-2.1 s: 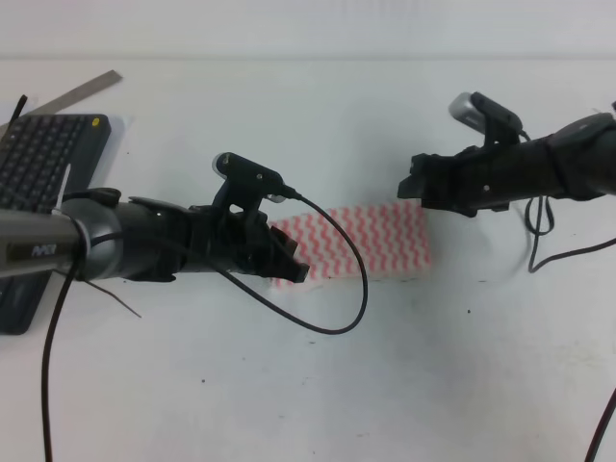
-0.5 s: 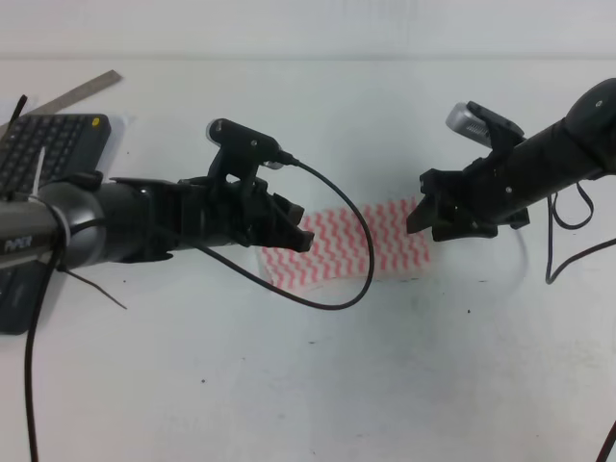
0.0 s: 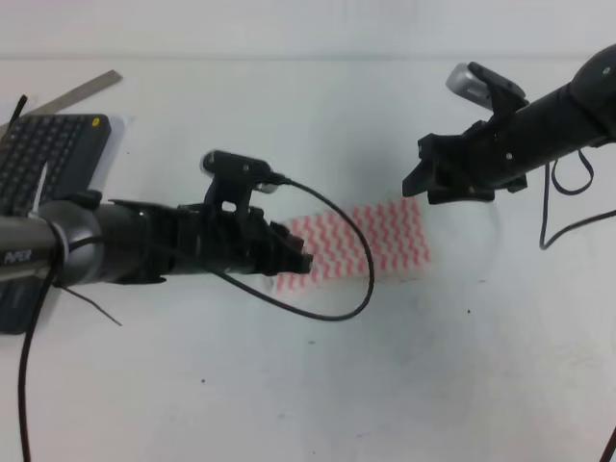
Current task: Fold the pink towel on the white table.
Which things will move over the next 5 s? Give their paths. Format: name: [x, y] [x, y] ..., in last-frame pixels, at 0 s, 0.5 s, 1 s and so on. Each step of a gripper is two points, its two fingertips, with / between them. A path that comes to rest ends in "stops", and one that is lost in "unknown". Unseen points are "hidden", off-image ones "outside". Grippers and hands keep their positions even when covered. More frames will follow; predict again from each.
left gripper: [308, 271]/[312, 257] [290, 279]/[294, 266] [286, 256]/[291, 243] [296, 222]/[301, 207] [311, 259]/[316, 244] [307, 258]/[312, 244] [305, 258]/[309, 244] [303, 265]/[307, 251] stops
right gripper: [403, 193]/[429, 202] [404, 196]/[430, 204] [404, 197]/[430, 205] [404, 213]/[434, 223] [385, 239]/[419, 247] [393, 238]/[426, 247] [395, 244]/[428, 253] [393, 243]/[425, 252] [393, 239]/[424, 247] [394, 240]/[420, 245] [395, 242]/[415, 244]

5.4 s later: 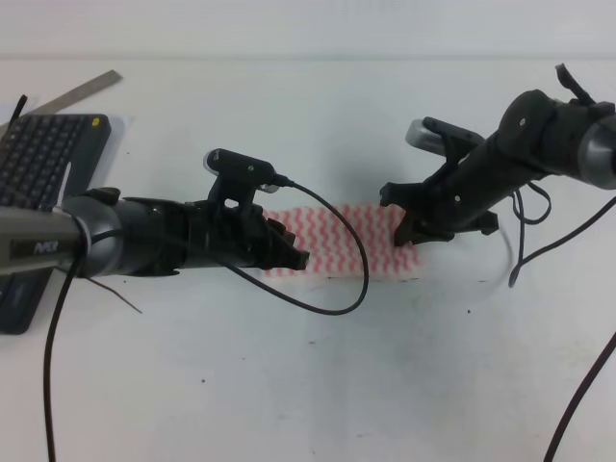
pink zigzag towel: [341, 242] [341, 235] [333, 236] [326, 237] [321, 238] [321, 238] [321, 237] [319, 238] [315, 239] [311, 241] [308, 242]
left gripper: [304, 269]/[309, 254] [305, 269]/[309, 254] [306, 267]/[311, 253] [308, 266]/[312, 251] [307, 263]/[312, 248] [300, 257]/[304, 241] [297, 269]/[301, 255] [296, 274]/[300, 260] stops
right gripper: [396, 244]/[411, 243] [392, 212]/[406, 211] [373, 210]/[386, 210] [355, 209]/[366, 209] [340, 209]/[349, 209] [340, 213]/[349, 212] [340, 214]/[349, 213] [332, 217]/[342, 217] [320, 222]/[330, 221] [306, 227]/[316, 227] [296, 231]/[305, 231]

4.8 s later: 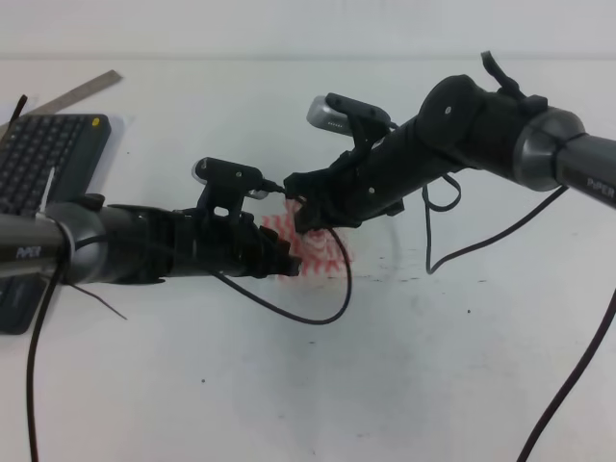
left gripper: [296, 274]/[300, 260] [295, 274]/[299, 258] [287, 267]/[291, 252] [278, 260]/[283, 245] [263, 247]/[267, 232] [252, 237]/[256, 222] [260, 238]/[264, 222] stops
right gripper: [296, 230]/[306, 230] [295, 233]/[304, 232] [296, 232]/[306, 231] [297, 230]/[307, 229] [296, 232]/[306, 231] [292, 232]/[305, 232] [285, 232]/[302, 235] [282, 245]/[298, 248] [282, 256]/[298, 258] [284, 255]/[298, 257] [278, 267]/[292, 270]

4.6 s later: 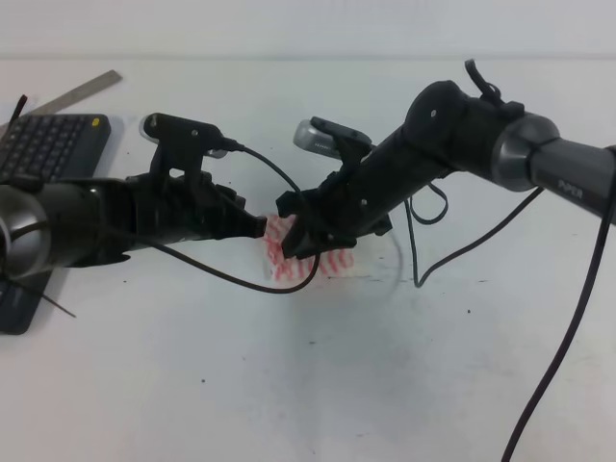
left gripper: [263, 235]/[267, 219] [264, 235]/[268, 219] [279, 230]/[281, 214] [291, 235]/[292, 219] [272, 214]/[273, 199] [262, 202]/[261, 187] [272, 213]/[270, 200] [281, 219]/[279, 206] [282, 223]/[280, 209] [280, 217]/[278, 203] [274, 214]/[274, 200]
right gripper: [284, 255]/[298, 257] [277, 269]/[291, 272] [300, 249]/[313, 253] [315, 237]/[328, 240] [315, 238]/[329, 241] stops

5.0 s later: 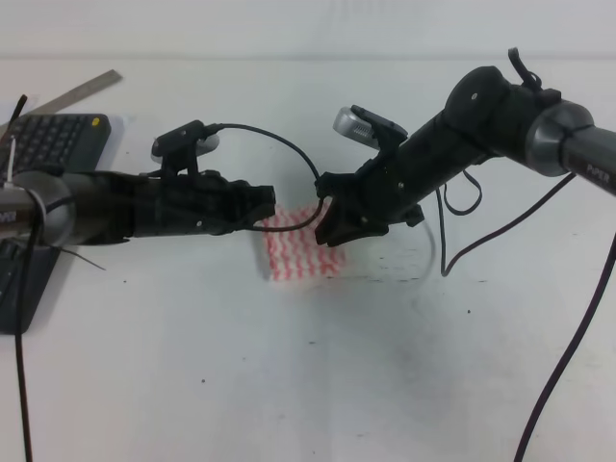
left gripper: [274, 214]/[274, 200] [282, 213]/[282, 199] [289, 211]/[289, 196] [293, 205]/[293, 189] [295, 206]/[295, 190] [298, 218]/[298, 202] [300, 213]/[301, 195] [292, 214]/[293, 198] [289, 212]/[290, 196] [293, 209]/[294, 194] [298, 206]/[299, 190]
right gripper: [317, 242]/[329, 245] [317, 245]/[329, 248] [317, 248]/[331, 251] [321, 253]/[334, 256] [324, 255]/[337, 259] [322, 249]/[333, 253] [315, 248]/[324, 251] [310, 240]/[321, 244] [326, 254]/[337, 258] [343, 226]/[354, 229] [360, 183]/[370, 187]

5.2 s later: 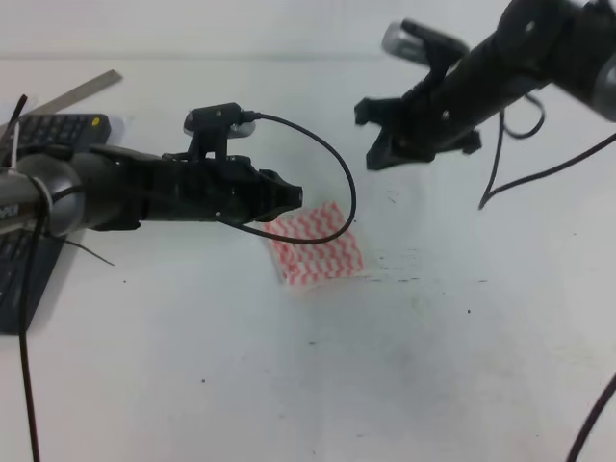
pink zigzag towel: [316, 245] [316, 245] [317, 246] [322, 258] [325, 262] stops
left gripper: [300, 205]/[301, 189] [337, 201]/[338, 186] [341, 234]/[343, 219] [346, 248]/[348, 233] [349, 214]/[353, 198] [327, 164]/[330, 147] [291, 120]/[292, 101] outside outside outside outside
right gripper: [367, 167]/[376, 169] [385, 115]/[394, 117] [395, 94]/[404, 97] [395, 94]/[404, 97] [394, 94]/[404, 97] [404, 80]/[414, 82] [419, 59]/[429, 62] outside outside outside outside

